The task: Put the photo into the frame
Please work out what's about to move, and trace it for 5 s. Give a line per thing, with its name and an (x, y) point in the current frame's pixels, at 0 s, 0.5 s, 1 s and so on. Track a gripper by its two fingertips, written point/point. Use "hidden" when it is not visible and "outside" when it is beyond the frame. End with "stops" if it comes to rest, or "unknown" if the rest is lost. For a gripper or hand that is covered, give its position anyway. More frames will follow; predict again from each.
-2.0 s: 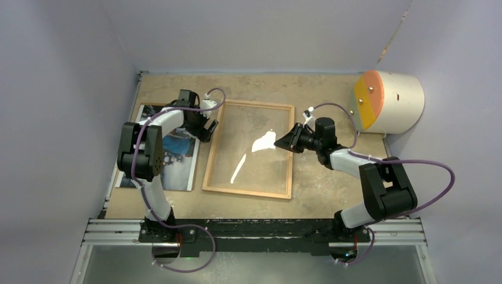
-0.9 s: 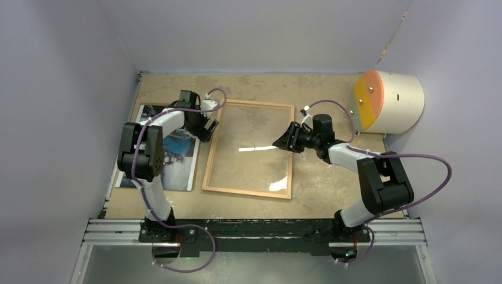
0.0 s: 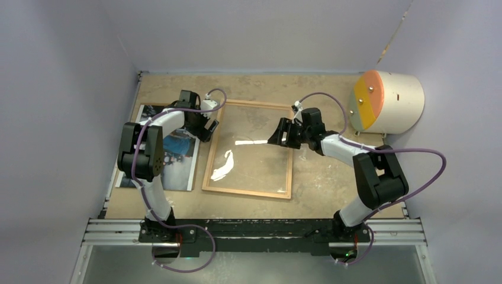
robot's left gripper: (195, 129)/(209, 140) (195, 129)/(209, 140) (195, 129)/(209, 140) (195, 129)/(209, 140) (195, 129)/(209, 140) (195, 129)/(209, 140) (195, 129)/(209, 140) (203, 129)/(217, 140) (148, 101)/(168, 109) (107, 117)/(124, 122) (113, 129)/(129, 134)
robot's right gripper: (268, 142)/(279, 144) (271, 143)/(285, 145) (274, 144)/(289, 146) (276, 147)/(291, 149) (277, 158)/(290, 161) (276, 159)/(287, 162) (275, 161)/(286, 163) (267, 135)/(283, 138) (208, 127)/(226, 126) (192, 144)/(210, 143) (194, 141)/(212, 140)

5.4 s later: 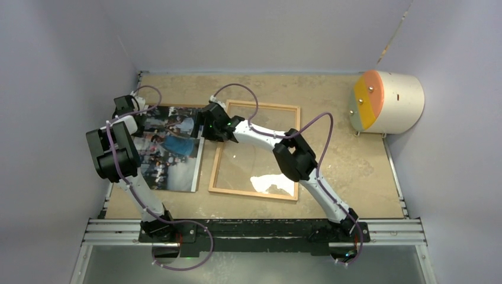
robot's right gripper: (194, 135)/(211, 138) (197, 124)/(212, 127) (195, 121)/(207, 124) (196, 124)/(207, 125) (196, 127)/(208, 127) (196, 133)/(208, 132) (196, 131)/(208, 131) (194, 127)/(208, 125) (195, 133)/(213, 130) (193, 136)/(212, 134) (203, 123)/(222, 123)

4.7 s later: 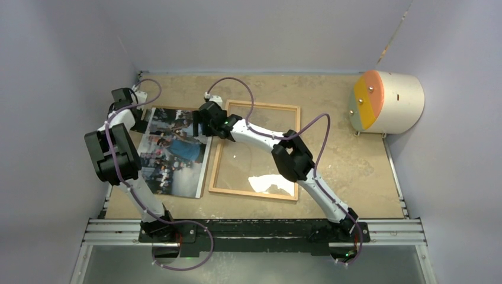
photo print: (173, 151) (176, 151) (178, 150) (177, 150) (176, 151) (176, 151) (177, 151) (187, 131) (266, 84) (282, 108) (294, 136)
robot's left gripper: (120, 125)/(140, 130) (127, 121)/(146, 126) (131, 120)/(149, 126) (130, 120)/(148, 126) (131, 120)/(149, 126) (131, 120)/(148, 126) (130, 120)/(148, 126) (116, 113)/(140, 119) (133, 120)/(155, 127) (138, 122)/(160, 129) (138, 123)/(160, 131)
robot's right gripper: (196, 131)/(216, 130) (204, 118)/(223, 119) (205, 113)/(222, 114) (203, 116)/(220, 115) (197, 123)/(213, 119) (202, 120)/(213, 119) (213, 120)/(213, 120) (203, 89)/(203, 89) (299, 41)/(299, 41) (307, 43)/(307, 43) (256, 118)/(256, 118)

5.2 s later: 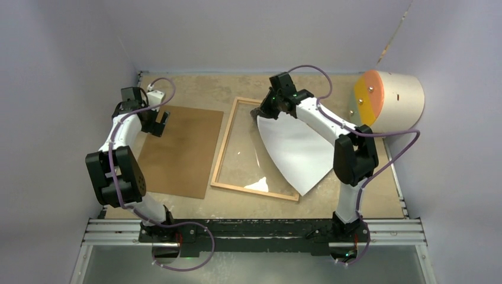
photo print: (298, 146) (285, 144) (270, 145) (264, 148) (263, 146) (262, 144) (263, 146) stops
robot's left gripper: (137, 124)/(160, 132) (137, 124)/(159, 132) (141, 124)/(163, 133) (142, 124)/(163, 133) (141, 125)/(163, 134) (141, 125)/(162, 134) (141, 125)/(162, 134) (141, 124)/(162, 134) (141, 126)/(162, 136) (113, 128)/(136, 135) (113, 137)/(135, 143)
robot's right gripper: (256, 114)/(256, 114) (248, 106)/(248, 106) (245, 97)/(245, 97) (261, 102)/(261, 102) (263, 98)/(263, 98) (248, 100)/(248, 100) (259, 104)/(259, 104) (252, 100)/(261, 107) (240, 94)/(257, 106) (201, 113)/(221, 119) (202, 137)/(222, 141)

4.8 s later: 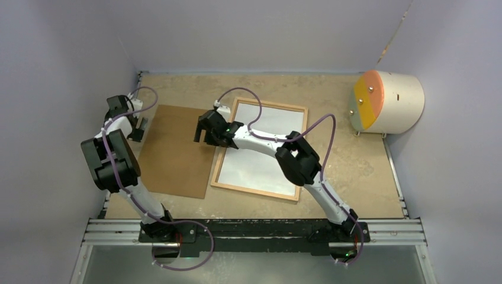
brown backing board: (179, 150) (179, 150) (178, 147) (177, 145) (177, 143) (188, 144) (195, 132) (198, 110) (197, 102) (192, 105) (192, 105)
robot's left gripper: (110, 133)/(133, 139) (115, 137)/(137, 143) (123, 136)/(145, 142) (126, 135)/(147, 143) (144, 134)/(163, 142) (147, 136)/(166, 143) (152, 117)/(169, 132) (169, 113)/(175, 142) (168, 116)/(176, 142) (166, 115)/(168, 118) (166, 114)/(166, 115)
robot's right gripper: (198, 137)/(218, 141) (204, 137)/(223, 142) (196, 135)/(214, 142) (198, 130)/(213, 140) (184, 122)/(191, 132) (201, 133)/(205, 137) (210, 125)/(210, 125) (231, 100)/(231, 100) (225, 100)/(225, 100) (219, 104)/(219, 104) (225, 94)/(236, 108)

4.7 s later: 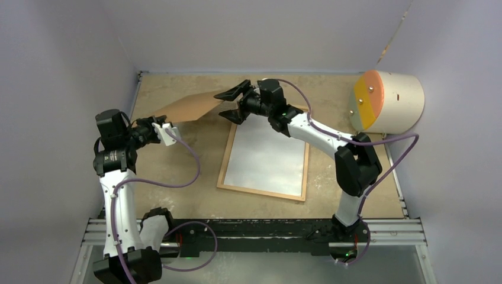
brown backing board: (191, 107) (196, 105) (206, 108) (204, 109) (204, 103) (209, 88) (237, 89) (275, 110) (275, 135) stops
robot's left gripper: (166, 115)/(167, 117) (169, 111)/(170, 113) (176, 113)/(177, 116) (178, 113)/(179, 115) (172, 88)/(181, 113) (143, 52)/(168, 74) (145, 73)/(168, 88) (199, 106)/(214, 119) (205, 113)/(219, 124) (202, 120)/(216, 132) (200, 122)/(214, 135)
robot's right gripper: (216, 96)/(220, 112) (237, 93)/(252, 87) (240, 127)/(245, 101) (228, 123)/(229, 111) (226, 110)/(226, 110) (226, 90)/(226, 90) (257, 79)/(257, 79) (302, 98)/(302, 98) (300, 122)/(300, 122) (298, 120)/(298, 120) (296, 123)/(296, 123)

